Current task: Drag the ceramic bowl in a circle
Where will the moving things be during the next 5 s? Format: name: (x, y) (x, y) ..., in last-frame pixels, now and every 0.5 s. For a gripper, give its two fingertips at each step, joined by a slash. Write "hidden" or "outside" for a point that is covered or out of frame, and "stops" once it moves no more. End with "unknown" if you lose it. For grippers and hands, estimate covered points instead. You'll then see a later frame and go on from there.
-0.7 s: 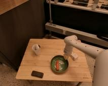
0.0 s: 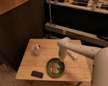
green ceramic bowl: (56, 67) (55, 65) (54, 62) (57, 61) (58, 64) (58, 66) (56, 68) (52, 66) (53, 64) (57, 62) (59, 64)
red sausage: (54, 69) (53, 66) (53, 63) (55, 62) (56, 65) (57, 68) (54, 69) (51, 67) (52, 65) (56, 63) (58, 65)
robot's right gripper: (62, 60)/(60, 62) (59, 58)/(57, 59) (61, 55)/(59, 56) (64, 55)/(62, 57) (66, 56)/(65, 58) (62, 59)/(61, 60) (60, 60)/(58, 62) (57, 58)/(55, 59) (60, 55)/(59, 56) (63, 55)/(61, 57) (65, 56)/(64, 58)

